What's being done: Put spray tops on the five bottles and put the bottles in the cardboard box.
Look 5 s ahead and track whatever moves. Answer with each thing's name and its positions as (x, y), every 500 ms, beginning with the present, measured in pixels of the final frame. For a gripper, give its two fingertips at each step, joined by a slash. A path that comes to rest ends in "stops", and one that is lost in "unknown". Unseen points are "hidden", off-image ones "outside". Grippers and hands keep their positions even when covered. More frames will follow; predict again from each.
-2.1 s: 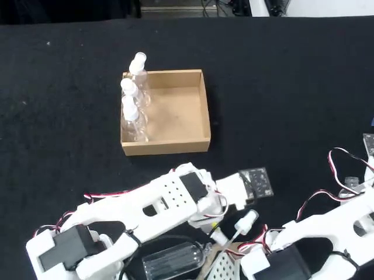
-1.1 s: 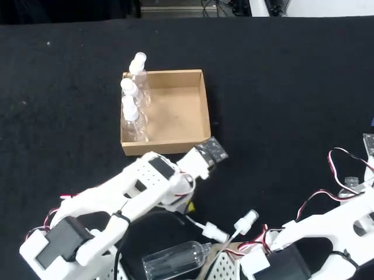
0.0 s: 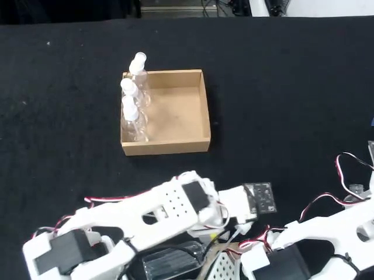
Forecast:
white spray top with tube: (193, 225) hidden (178, 225) hidden (165, 212) (164, 210) hidden hidden hidden hidden hidden
clear plastic bottle: (359, 218) (359, 218) (359, 218) (359, 218) (359, 218) (359, 218) (346, 206) (329, 190) (316, 181) (314, 197) (311, 213)
left gripper: (202, 223)/(208, 237) (211, 226)/(217, 241) (202, 220)/(209, 236) (185, 207)/(195, 224) (176, 203)/(188, 220) (173, 200)/(185, 218) (168, 195)/(180, 211) (163, 189)/(174, 203) (160, 185)/(169, 198) (160, 191)/(169, 204) (160, 198)/(169, 210)
right gripper: (345, 219)/(372, 216) (345, 219)/(372, 216) (345, 219)/(372, 216) (345, 219)/(372, 216) (345, 219)/(372, 216) (345, 219)/(372, 216) (333, 207)/(360, 205) (318, 193)/(344, 192) (305, 185)/(331, 183) (302, 198)/(328, 197) (299, 211)/(326, 210)

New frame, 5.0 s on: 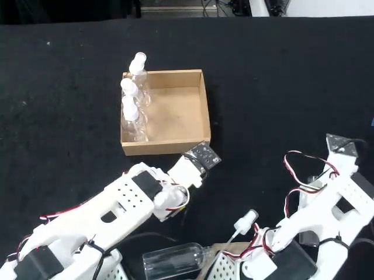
clear plastic bottle: (311, 213) (306, 215) (306, 216) (304, 217) (303, 217) (301, 217) (296, 182) (287, 148) (276, 131) (271, 133) (260, 134)
left gripper: (160, 198)/(169, 210) (160, 198)/(169, 210) (160, 198)/(169, 210) (160, 198)/(169, 211) (160, 198)/(169, 211) (160, 198)/(169, 211) (161, 197)/(170, 209) (165, 188)/(175, 200) (174, 167)/(186, 179) (185, 128)/(201, 138) (195, 65)/(217, 74)
right gripper: (299, 211)/(326, 210) (295, 211)/(326, 209) (291, 205)/(322, 203) (290, 209)/(320, 206) (289, 213)/(317, 210) (288, 217)/(314, 214) (283, 182)/(311, 182) (272, 148)/(303, 151) (260, 126)/(294, 132) (255, 123)/(292, 128) (244, 124)/(282, 126)

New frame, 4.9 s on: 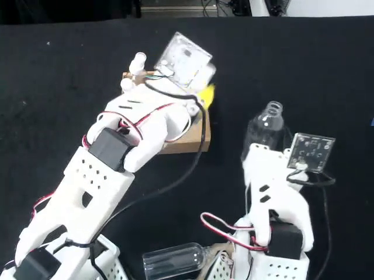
white spray top with tube: (199, 85) (209, 37) (228, 51) (235, 55) (225, 45) (205, 54) (184, 83) (204, 91) (233, 77) (234, 73) (236, 66)
clear plastic bottle: (264, 134) (244, 135) (233, 134) (226, 132) stops
left gripper: (192, 76)/(214, 85) (207, 20)/(230, 30) (228, 33)/(250, 46) (235, 38)/(258, 51) (219, 28)/(247, 40) (198, 39)/(225, 51) (173, 69)/(200, 84) (195, 77)/(223, 93) (230, 58)/(255, 73) (230, 54)/(255, 69) (232, 48)/(256, 60)
right gripper: (248, 123)/(286, 127) (228, 125)/(265, 125) (217, 124)/(251, 121) (210, 123)/(243, 118) stops

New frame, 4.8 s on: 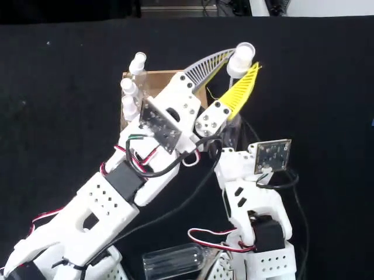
white spray top with tube: (238, 68) (233, 63) (231, 61) (230, 63) (229, 78) (228, 94) (229, 99) (232, 100) (235, 101) (234, 101) (228, 101)
left gripper: (235, 49)/(259, 62) (227, 46)/(253, 57) (222, 44)/(249, 54) (223, 45)/(248, 56) (224, 61)/(247, 72) (223, 80)/(244, 91) (225, 85)/(245, 96) (229, 85)/(249, 97) (230, 91)/(251, 104) (221, 93)/(247, 107) (168, 87)/(200, 98)

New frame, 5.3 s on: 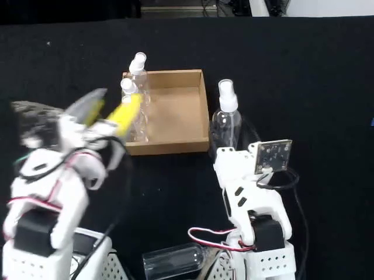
white spray top with tube: (228, 101) (233, 91) (226, 73) (207, 47) (196, 51) (189, 59) (187, 63) (186, 61) (185, 65) (185, 69) (185, 69)
clear plastic bottle: (226, 131) (226, 112) (219, 93) (204, 75) (195, 77) (190, 83) (188, 86) (186, 84) (186, 87) stops
left gripper: (106, 89)/(140, 94) (88, 119)/(104, 117) (80, 136)/(87, 131) (85, 138)/(90, 134) stops
right gripper: (210, 122)/(243, 117) (208, 107)/(247, 101) (201, 89)/(241, 81) (187, 67)/(223, 60) (180, 70)/(212, 63) (176, 77)/(204, 70) (174, 78)/(201, 72) (173, 75)/(200, 70) (172, 79)/(199, 75) (172, 83)/(198, 78) (172, 83)/(198, 78)

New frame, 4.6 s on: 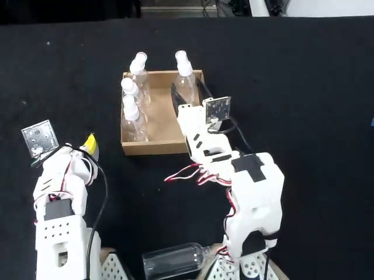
white spray top with tube: (185, 69) (185, 69) (182, 70) (185, 69) (185, 69) (189, 72) (189, 74) (189, 75) (189, 75) (187, 76) (185, 76)
right gripper: (172, 83)/(198, 78) (172, 83)/(198, 78) (171, 84)/(197, 78) (174, 83)/(199, 77) (174, 83)/(199, 77) (176, 82)/(203, 76) (176, 85)/(203, 77) (176, 85)/(206, 78) (176, 86)/(210, 79) (172, 88)/(207, 80) (172, 90)/(201, 83)

